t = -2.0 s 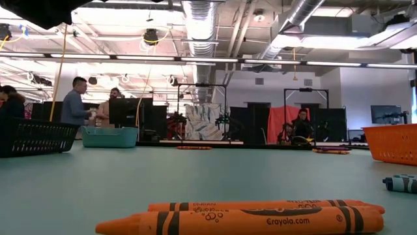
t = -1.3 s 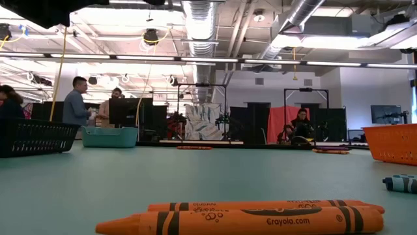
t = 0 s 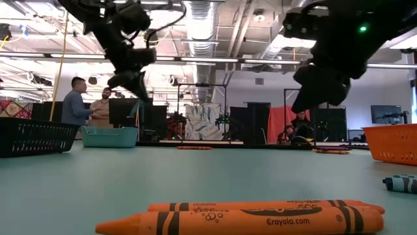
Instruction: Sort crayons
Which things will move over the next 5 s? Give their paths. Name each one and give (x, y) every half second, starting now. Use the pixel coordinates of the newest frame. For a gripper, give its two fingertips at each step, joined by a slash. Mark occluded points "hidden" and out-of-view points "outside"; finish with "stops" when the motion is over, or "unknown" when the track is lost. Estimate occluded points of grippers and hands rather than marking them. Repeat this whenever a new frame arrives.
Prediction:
orange crayon: (242, 223) (242, 223) (242, 223) (242, 223) (242, 223) (242, 223) hidden (254, 234) (259, 228) (228, 213) (212, 201)
orange crayon: (265, 209) (265, 209) (265, 209) (265, 209) (265, 209) (265, 209) (277, 224) (280, 227) (283, 215) (256, 199) (241, 192)
blue crayon: (136, 108) (119, 115) hidden hidden hidden hidden hidden hidden hidden hidden hidden
robot's left gripper: (149, 99)/(149, 99) (128, 108)/(128, 109) (120, 132)/(118, 135) (137, 97)/(136, 103) (148, 82)/(148, 85) (157, 72)/(153, 73) (150, 81)/(143, 82) (148, 79)/(141, 79) (145, 74)/(136, 74) stops
robot's right gripper: (293, 109)/(301, 98) (299, 105)/(307, 95) (311, 109)/(318, 100) (312, 88)/(307, 81) (309, 30)/(276, 53) (282, 163)/(253, 143) (279, 208)/(253, 177) (280, 121)/(242, 118) (313, 163)/(273, 149) (313, 221)/(282, 191) (292, 197)/(275, 174)

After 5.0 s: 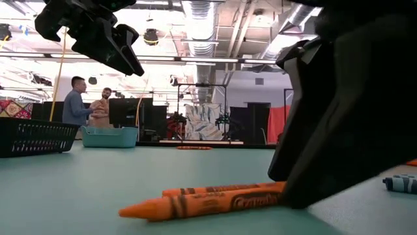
orange crayon: (241, 192) (197, 176) (181, 168) (177, 165) (173, 163) (174, 163) (178, 161) (207, 151) (280, 130) (351, 112) (408, 105)
robot's left gripper: (144, 73)/(134, 73) (144, 72)/(135, 73) (138, 79)/(129, 80) (120, 108)/(107, 109) (122, 106)/(109, 105) (121, 102)/(108, 100) (124, 98)/(111, 96) (124, 98)/(111, 96) (140, 74)/(127, 70) (155, 85)/(142, 81) (179, 107)/(165, 105)
robot's right gripper: (292, 197)/(275, 174) (255, 148)/(244, 133) (184, 157)/(183, 150) (182, 153)/(179, 150) (188, 152)/(184, 149) (193, 169)/(188, 165) (196, 171)/(195, 170) (217, 148)/(217, 148) (301, 123)/(301, 123) (368, 90)/(368, 90) outside

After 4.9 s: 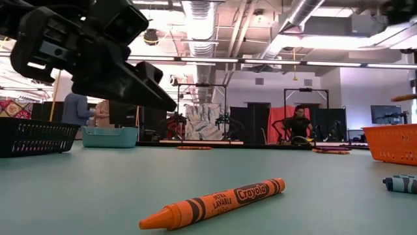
orange crayon: (215, 203) (215, 203) (215, 203) (215, 203) (215, 203) (215, 203) (215, 203) (215, 203) (209, 201) (244, 162) (290, 114)
orange crayon: (407, 97) (409, 119) hidden hidden hidden hidden hidden hidden hidden hidden hidden
robot's left gripper: (174, 106)/(160, 104) (187, 104)/(173, 96) (167, 99)/(145, 85) (148, 95)/(120, 79) (148, 112)/(124, 102) (144, 118)/(121, 110) (144, 118)/(121, 110) (144, 119)/(120, 111) (142, 120)/(117, 112) stops
robot's right gripper: outside outside outside (379, 83)/(374, 86) (334, 2)/(316, 22) (316, 59)/(286, 71) (307, 132)/(262, 123) (274, 145)/(241, 140) outside/(245, 222) (263, 219)/(262, 219) (305, 111)/(305, 111)

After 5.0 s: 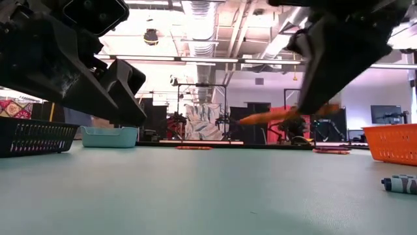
purple crayon: hidden hidden hidden hidden hidden hidden hidden hidden hidden (49, 95) (48, 65)
robot's left gripper: (141, 120)/(115, 115) (142, 121)/(115, 118) (139, 127)/(111, 126) (139, 127)/(111, 125) (115, 142)/(84, 144) (9, 103)/outside outside outside outside (44, 98)/(44, 98) (44, 68)/(44, 68)
robot's right gripper: (305, 111)/(305, 111) (396, 80)/(396, 80) outside outside outside (405, 105)/(409, 103) (380, 98)/(384, 97) (379, 98)/(382, 97) (379, 98)/(382, 97) (377, 98)/(380, 98) (373, 97)/(375, 97)

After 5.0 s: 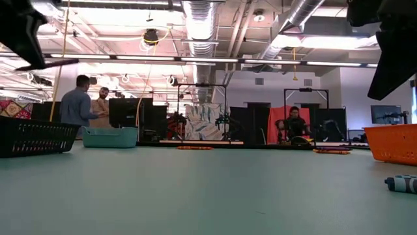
purple crayon: (48, 65) (36, 96) (37, 104) (39, 105) hidden hidden hidden hidden hidden hidden hidden
robot's left gripper: (44, 68)/(44, 68) (26, 107)/(26, 107) (35, 106)/(35, 106) (33, 110)/(33, 110) (30, 110)/(29, 111) outside outside outside outside outside (19, 106)/(19, 106)
robot's right gripper: (373, 97)/(375, 97) (362, 92)/(363, 92) (361, 90)/(361, 90) (362, 90)/(362, 90) (362, 90)/(362, 90) (359, 87)/(358, 88) (350, 86)/(350, 87) stops

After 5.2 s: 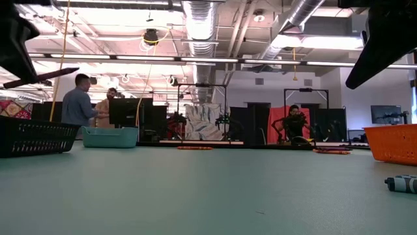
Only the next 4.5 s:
purple crayon: (40, 78) (25, 102) hidden hidden hidden hidden hidden hidden hidden hidden
robot's left gripper: (34, 81)/(34, 81) (9, 107)/(9, 107) (10, 107)/(9, 107) (8, 105)/(3, 106) outside outside outside outside outside outside
robot's right gripper: (348, 84)/(347, 85) (357, 81)/(354, 82) (358, 78)/(355, 80) (358, 78)/(355, 80) (353, 75)/(350, 77) (354, 68)/(350, 72) (359, 62)/(353, 67) (354, 59)/(349, 64) stops

